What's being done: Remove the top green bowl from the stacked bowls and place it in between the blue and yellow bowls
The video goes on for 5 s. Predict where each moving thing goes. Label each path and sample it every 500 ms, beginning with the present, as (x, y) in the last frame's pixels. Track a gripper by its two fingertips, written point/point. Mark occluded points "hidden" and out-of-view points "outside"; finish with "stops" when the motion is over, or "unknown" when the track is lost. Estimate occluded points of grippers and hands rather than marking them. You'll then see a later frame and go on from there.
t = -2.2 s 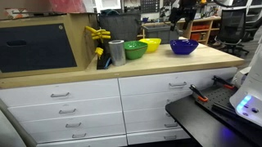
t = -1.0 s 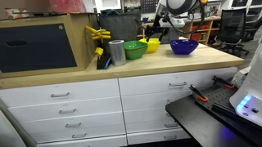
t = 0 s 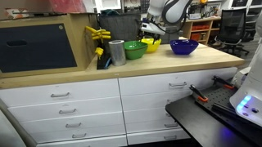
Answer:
green plastic bowl: (135, 48) (135, 48) (133, 48) (131, 47) (129, 47) (134, 46) (139, 47) (142, 48) stops
red plastic bowl: (135, 49) (135, 49) (133, 49) (131, 49) (129, 48) (134, 48) (139, 49) (142, 50) stops
green plastic bowl: (135, 51) (135, 51) (133, 51) (131, 50) (129, 50) (134, 50) (140, 51) (142, 52) stops
gripper: (152, 43)/(141, 41) (148, 45)/(141, 43) (144, 46)/(142, 46) (139, 47)/(138, 47) (141, 45)/(140, 45) (146, 42)/(144, 42) (153, 44)/(152, 44) (159, 44)/(152, 44) (162, 43)/(149, 43) (162, 45)/(152, 45) (158, 46)/(155, 46)

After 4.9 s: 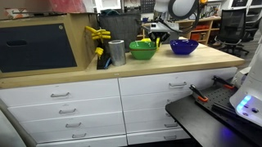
green plastic bowl: (143, 49) (143, 49) (143, 49) (143, 49) (142, 49) (140, 49) (138, 49) (137, 45) (137, 42) stops
red plastic bowl: (143, 50) (143, 50) (143, 50) (143, 50) (142, 50) (140, 51) (139, 52) stops
green plastic bowl: (143, 52) (143, 52) (143, 52) (143, 52) (142, 52) (140, 53) (139, 53) stops
gripper: (158, 46)/(155, 46) (156, 46)/(156, 46) (158, 46)/(154, 45) (162, 45)/(152, 44) (155, 47)/(153, 47) (153, 47)/(153, 47) (152, 43)/(151, 43) (149, 36)/(149, 36) (147, 30)/(147, 30) (147, 21)/(146, 21) (150, 13)/(149, 12)

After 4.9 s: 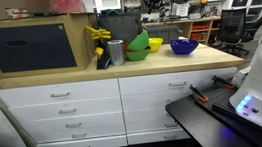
green plastic bowl: (138, 42) (138, 42) (138, 42) (138, 42) (138, 42) (137, 42) (135, 46) (134, 48) stops
gripper: (149, 13)/(149, 13) (155, 17)/(151, 15) (155, 23)/(144, 20) (155, 25)/(142, 21) (153, 32)/(143, 29) (147, 35)/(142, 33) (146, 35)/(144, 34) (140, 34)/(140, 34) (140, 33)/(138, 32) (143, 36)/(136, 33) (145, 41)/(135, 37)

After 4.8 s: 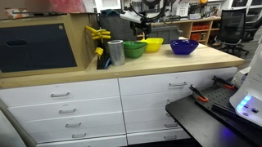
green plastic bowl: (134, 48) (134, 48) (134, 48) (134, 48) (133, 48) (133, 43) (133, 37) (134, 30) (149, 34) (161, 38) (163, 44)
gripper: (145, 39)/(135, 35) (145, 43)/(135, 40) (144, 47)/(135, 43) (140, 47)/(137, 46) (139, 46)/(138, 46) (139, 42)/(138, 42) (138, 33)/(137, 33) (148, 26)/(148, 26) (163, 26)/(163, 26) (178, 34)/(178, 34) (178, 39)/(177, 39)

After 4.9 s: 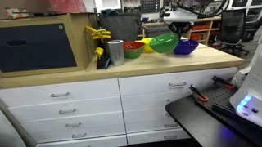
green plastic bowl: (164, 43) (162, 47) (160, 51) (165, 49) (172, 46) (178, 42) (182, 41) (178, 40) (176, 40) (178, 38) (172, 38)
blue plastic bowl: (184, 47) (184, 47) (184, 47) (189, 46) (194, 45) (199, 44) (202, 44) stops
gripper: (179, 39)/(178, 39) (176, 42)/(175, 42) (174, 47)/(173, 47) (179, 45)/(178, 45) (186, 41)/(185, 41) (192, 38)/(191, 38) (197, 37)/(196, 37) (191, 37)/(190, 37) (189, 38)/(189, 38) (191, 36)/(191, 36) (184, 37)/(184, 37)

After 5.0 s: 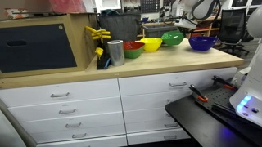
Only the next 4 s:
green plastic bowl: (172, 38) (167, 41) (168, 42) stops
gripper: (184, 37)/(184, 37) (177, 42)/(176, 41) (171, 39)/(165, 36) (163, 27)/(153, 23) (165, 20)/(151, 18) (167, 20)/(153, 19) (173, 14)/(161, 14) (176, 4)/(168, 4) unknown

